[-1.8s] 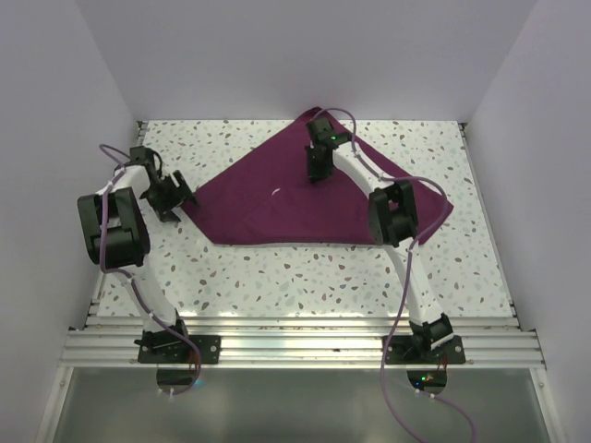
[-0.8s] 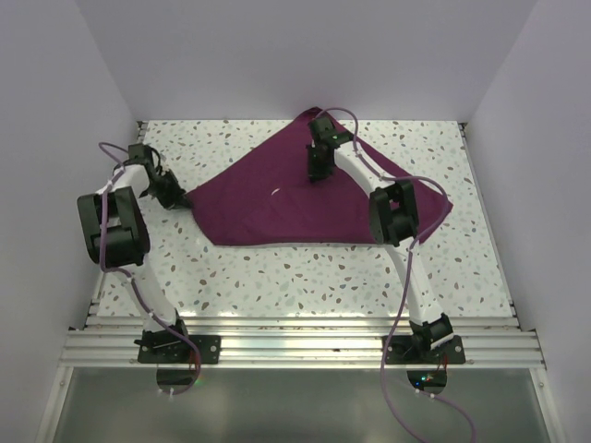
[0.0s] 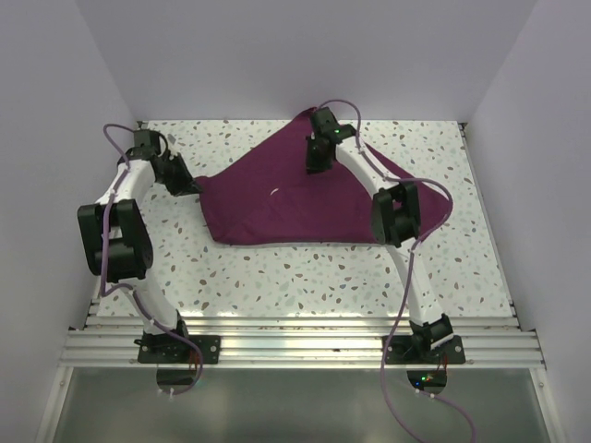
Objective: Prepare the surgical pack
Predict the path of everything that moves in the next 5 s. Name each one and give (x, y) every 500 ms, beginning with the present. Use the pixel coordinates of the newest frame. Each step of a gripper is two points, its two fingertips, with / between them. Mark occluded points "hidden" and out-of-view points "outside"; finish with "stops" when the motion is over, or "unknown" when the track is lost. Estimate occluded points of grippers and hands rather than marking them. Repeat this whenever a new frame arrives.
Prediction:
purple surgical drape: (315, 191) (315, 191) (315, 191) (315, 191) (315, 191) (315, 191) (315, 191) (317, 191) (320, 191) (330, 190) (337, 189)
robot's left gripper: (202, 190)/(202, 190) (199, 194)/(199, 194) (197, 196)/(197, 196) (197, 198)/(197, 198) (199, 198)/(199, 198) (199, 196)/(199, 196) (202, 195)/(202, 195) (205, 190)/(205, 190) (219, 187)/(219, 187) (232, 165)/(232, 165) (281, 155)/(281, 155)
robot's right gripper: (308, 173)/(308, 173) (257, 185)/(257, 185) (246, 216)/(246, 216) (251, 233)/(251, 233) (251, 233)/(251, 233) (250, 237)/(250, 237) (253, 240)/(253, 240) (254, 202)/(254, 202) (317, 165)/(317, 165) (313, 183)/(313, 183) (312, 184)/(312, 184)

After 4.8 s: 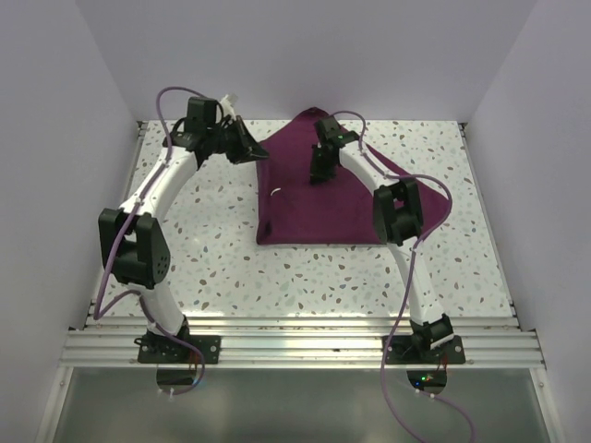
robot's left gripper: (268, 155)/(268, 155) (314, 166)/(314, 166) (324, 177)/(324, 177) (327, 182)/(328, 182) (332, 177)/(333, 177) (320, 184)/(333, 177) (277, 163)/(283, 161) (271, 177)/(276, 175) stops
robot's right gripper: (312, 184)/(312, 184) (311, 184)/(311, 184) (311, 184)/(311, 184) (325, 177)/(325, 177) (340, 173)/(340, 173) (353, 170)/(353, 170) (372, 200)/(372, 200) (369, 231)/(369, 231) (364, 238)/(364, 238) (372, 231)/(372, 231) (390, 239)/(390, 239)

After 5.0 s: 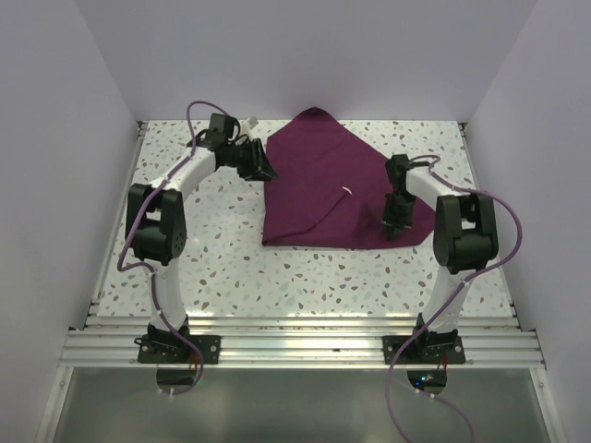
purple surgical drape: (339, 190) (339, 190) (339, 190) (337, 190) (328, 187) (314, 183) stops
robot's left gripper: (271, 178)/(277, 176) (271, 181)/(276, 179) (270, 190)/(275, 188) (269, 192)/(274, 189) (252, 188)/(257, 185) (248, 202)/(253, 199) (249, 206)/(254, 203) (251, 207)/(257, 203) (249, 189)/(257, 184) (264, 177)/(266, 176) (281, 184)/(283, 182)
robot's right gripper: (390, 238)/(390, 238) (407, 214)/(408, 214) (438, 212)/(451, 224) (437, 209)/(438, 210) (398, 170)/(398, 170) (321, 158)/(321, 158) (288, 178)/(288, 178) (283, 186)/(283, 186) (274, 195)/(283, 194) (304, 202)/(304, 202) (298, 224)/(298, 224)

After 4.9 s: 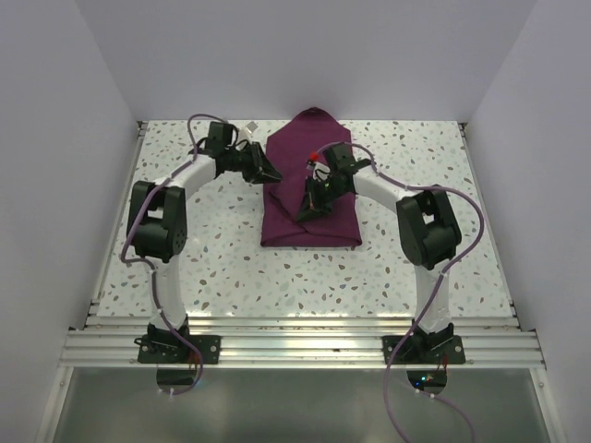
robot's left gripper: (280, 179)/(282, 177) (276, 195)/(278, 193) (268, 199)/(271, 198) (260, 191)/(265, 188) (254, 161)/(266, 155) (254, 158)/(267, 151) (260, 146)/(270, 138) (268, 143)/(273, 138) (271, 142)/(271, 142) (269, 133)/(269, 133) (271, 142)/(271, 142)
robot's right gripper: (297, 221)/(297, 221) (305, 233)/(305, 233) (317, 215)/(317, 215) (337, 220)/(337, 220) (349, 153)/(357, 156) (343, 152)/(358, 159) (340, 138)/(354, 146) (339, 138)/(347, 144) (338, 141)/(339, 142) stops

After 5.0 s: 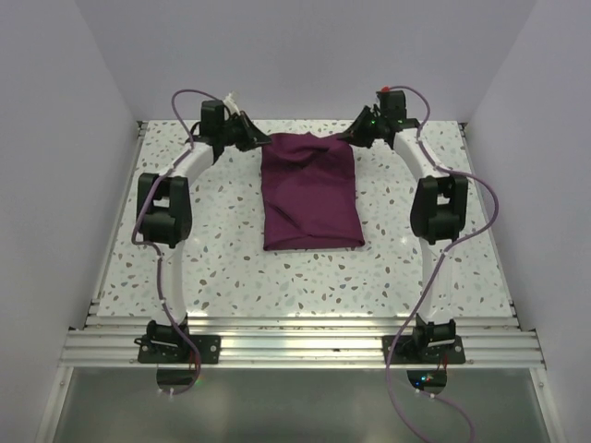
purple surgical drape: (310, 191) (311, 199) (312, 211) (314, 213) stops
robot's left gripper: (271, 141)/(271, 141) (269, 159)/(269, 159) (270, 192)/(270, 192) (273, 212)/(273, 211) (272, 214)/(274, 213) (259, 205)/(271, 204) (268, 162)/(282, 160) (281, 180)/(294, 177) (294, 182)/(296, 181) (297, 192)/(297, 192) (299, 228)/(299, 228)
robot's right gripper: (340, 139)/(341, 140) (346, 156)/(347, 156) (350, 187)/(351, 188) (345, 183)/(361, 191) (307, 146)/(322, 151) (312, 163)/(327, 169) (324, 167)/(337, 172) (327, 181)/(340, 186) (327, 180)/(340, 184) (329, 177)/(342, 183) (320, 162)/(337, 171)

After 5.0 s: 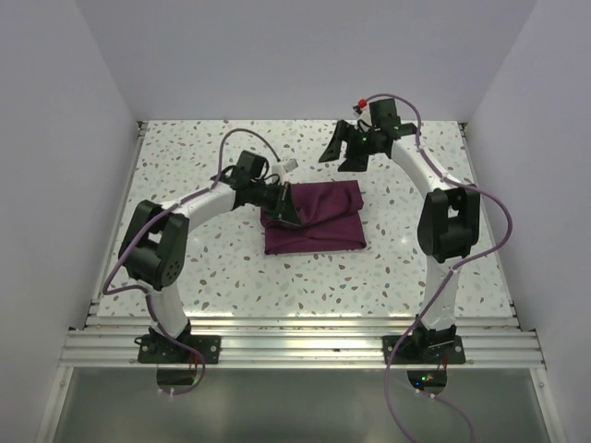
purple surgical drape: (314, 218) (315, 218) (315, 222) (315, 222) (315, 222) (315, 223) (315, 224) (315, 224) (315, 224) (310, 218) (298, 203)
robot's left gripper: (300, 223)/(300, 223) (289, 238)/(297, 240) (269, 214)/(277, 215) (288, 193)/(292, 191) (290, 192)/(292, 188) (272, 195)/(275, 192) (284, 220)/(288, 217) (270, 226)/(277, 223) (260, 218)/(277, 220) (249, 215)/(275, 219) (278, 201)/(305, 214)
robot's right gripper: (321, 162)/(338, 170) (316, 182)/(326, 188) (326, 228)/(331, 231) (332, 188)/(332, 188) (326, 192)/(326, 192) (342, 201)/(342, 201) (338, 223)/(338, 223) (354, 228)/(357, 230) (366, 262)/(373, 266) (348, 249)/(354, 254) (341, 200)/(350, 208)

